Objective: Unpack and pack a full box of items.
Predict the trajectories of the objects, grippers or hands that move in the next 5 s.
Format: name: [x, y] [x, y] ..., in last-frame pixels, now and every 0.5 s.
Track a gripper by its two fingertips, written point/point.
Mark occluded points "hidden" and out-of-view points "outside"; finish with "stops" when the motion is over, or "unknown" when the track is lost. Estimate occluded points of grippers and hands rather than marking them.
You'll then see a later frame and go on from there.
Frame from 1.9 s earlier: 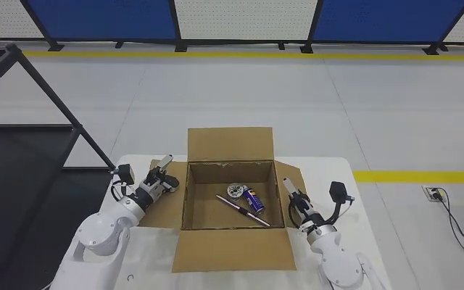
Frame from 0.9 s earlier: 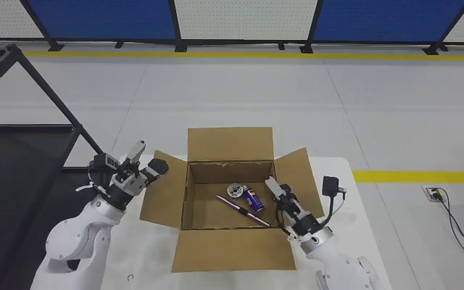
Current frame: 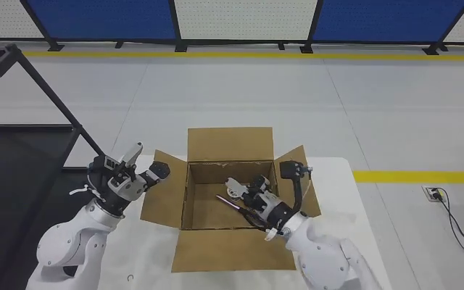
robot's left gripper: [167, 167]/[137, 144] [166, 177]/[133, 152] [166, 178]/[133, 153] [167, 182]/[133, 157] [166, 182]/[130, 156] [169, 180]/[135, 154] [171, 182]/[137, 156] [171, 182]/[138, 157] [172, 184]/[138, 158] [171, 184]/[137, 160] [175, 183]/[144, 157]
robot's right gripper: [226, 181]/[254, 181] [199, 194]/[239, 176] [202, 193]/[242, 176] [229, 208]/[262, 183] [237, 209]/[264, 180] [237, 211]/[264, 183] [236, 209]/[264, 184] [244, 204]/[259, 192] [244, 208]/[259, 196] [247, 203]/[257, 196] [248, 195]/[258, 189]

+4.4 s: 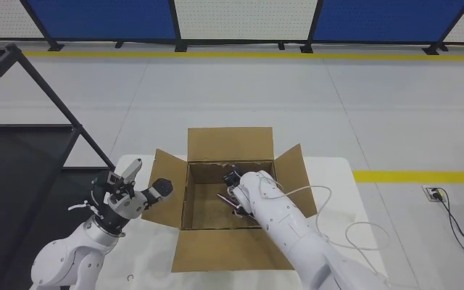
blue spray can: hidden hidden hidden hidden [257, 188] [255, 188] [285, 192] [369, 231] [370, 234] [357, 240] [344, 246]
robot's left gripper: [171, 184]/[137, 160] [174, 183]/[142, 158] [178, 181]/[149, 154] [181, 181]/[152, 154] [184, 181]/[157, 154] [185, 183]/[161, 156] [191, 183]/[172, 154] [202, 179]/[188, 149] [196, 174]/[177, 144] [197, 177]/[174, 149] [194, 172]/[162, 145]
robot's right gripper: [247, 205]/[257, 197] [248, 196]/[258, 190] [246, 191]/[256, 185] [246, 193]/[256, 186] [245, 193]/[257, 186] [244, 193]/[256, 187] [272, 198]/[282, 185] [356, 236]/[366, 222] [358, 238]/[368, 226] [346, 247]/[355, 234] [329, 254]/[338, 244]

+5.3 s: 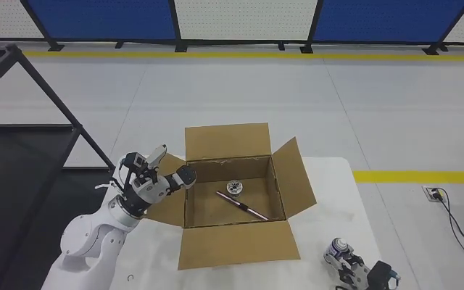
robot's left gripper: [194, 172]/[162, 145] [194, 172]/[162, 145] [194, 172]/[162, 145] [194, 172]/[162, 145] [194, 172]/[161, 145] [194, 172]/[161, 145] [185, 174]/[148, 151] [159, 188]/[112, 173] [160, 188]/[113, 173] [143, 191]/[86, 179] [135, 208]/[70, 202]
robot's right gripper: [328, 253]/[336, 244] [330, 251]/[339, 242] [331, 244]/[340, 237] [330, 257]/[357, 236] [364, 268]/[391, 237] [366, 270]/[391, 238] [333, 275]/[368, 223] [260, 270]/[293, 209] [260, 270]/[293, 209] [215, 238]/[248, 185] [198, 191]/[233, 158]

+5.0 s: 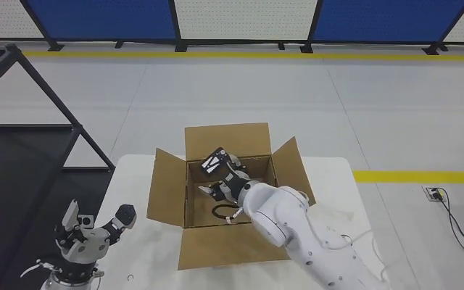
robot's left gripper: [135, 208]/[70, 202] [136, 205]/[73, 197] [132, 201]/[66, 194] stops
robot's right gripper: [198, 191]/[233, 158] [202, 194]/[236, 163] [211, 192]/[247, 175] [218, 195]/[253, 182] [219, 193]/[248, 183] [224, 193]/[246, 186] [224, 191]/[243, 186] [219, 190]/[247, 184] [225, 188]/[239, 186] [224, 182]/[237, 180] [219, 178]/[232, 175]

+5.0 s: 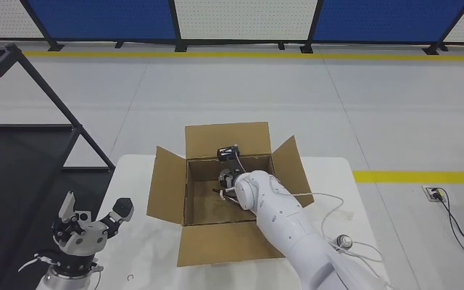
round metal flanged part: [227, 178] [228, 172] [226, 175] [234, 176] [242, 178] [273, 196] [314, 224] [323, 236] [319, 247] [313, 248] [311, 248]
robot's right gripper: [219, 178]/[232, 175] [221, 173]/[233, 168] [219, 178]/[230, 170] [222, 185]/[233, 175] [220, 183]/[231, 173] [268, 204]/[278, 188] [311, 234]/[321, 217] [316, 244]/[326, 226] [314, 256]/[324, 242] [309, 254]/[319, 241] [305, 254]/[314, 242]

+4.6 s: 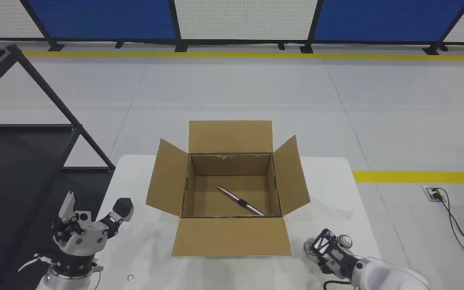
robot's left gripper: [132, 201]/[66, 194] [132, 201]/[66, 194] [132, 201]/[66, 194] [132, 201]/[66, 194] [133, 201]/[67, 193] [120, 202]/[49, 197] [107, 214]/[31, 216] [110, 210]/[32, 210] [119, 203]/[51, 198] stops
robot's right gripper: [308, 254]/[318, 241] [304, 254]/[314, 242] [299, 263]/[324, 230] [298, 248]/[334, 208] [292, 252]/[326, 207] [243, 232]/[276, 178] [214, 197]/[250, 159] [213, 197]/[249, 161] [203, 197]/[235, 165] [205, 202]/[238, 177] [213, 208]/[245, 184]

